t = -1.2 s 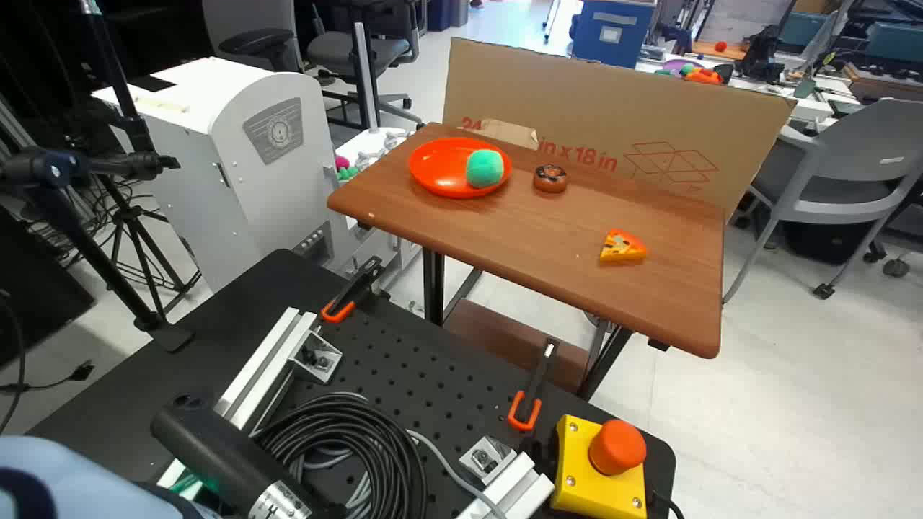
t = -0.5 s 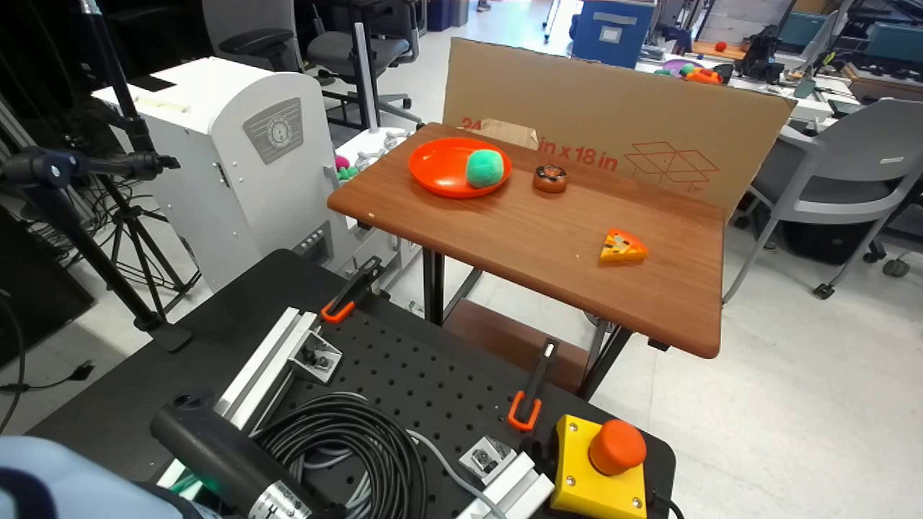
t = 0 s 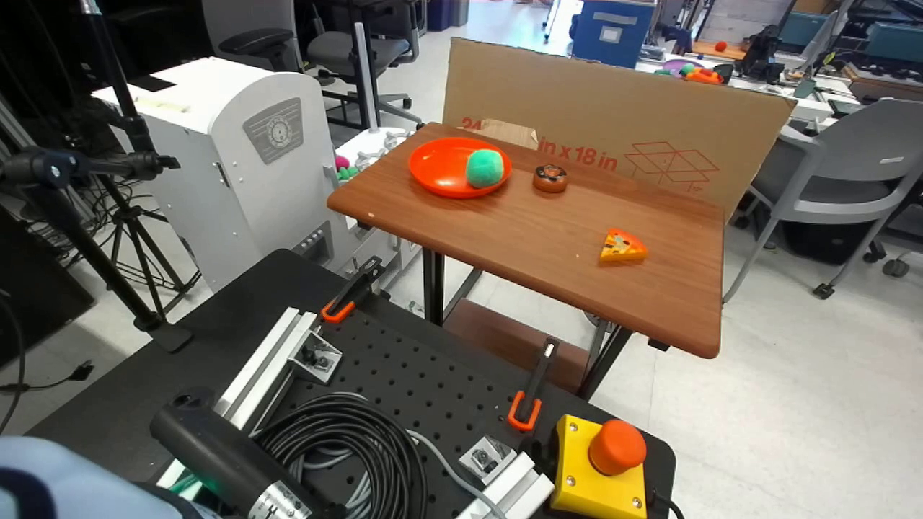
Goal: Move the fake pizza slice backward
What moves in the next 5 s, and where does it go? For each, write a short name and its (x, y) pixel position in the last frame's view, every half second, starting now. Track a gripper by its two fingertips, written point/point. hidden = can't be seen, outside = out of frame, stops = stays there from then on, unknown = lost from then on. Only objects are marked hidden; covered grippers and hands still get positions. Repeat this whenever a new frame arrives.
toy pizza slice: (622, 248) (622, 248) (622, 248) (622, 248) (621, 247) (621, 245) (620, 244) (628, 231) (651, 178) (663, 180) (671, 204)
black two-finger gripper: outside (584, 68)/(729, 97) (592, 141)/(683, 182) (609, 164)/(680, 200) (609, 185)/(669, 217) (604, 208)/(654, 236) (599, 231)/(639, 255) (608, 219)/(647, 242) (631, 167)/(671, 188) (646, 169)/(682, 190) (658, 193)/(689, 214)

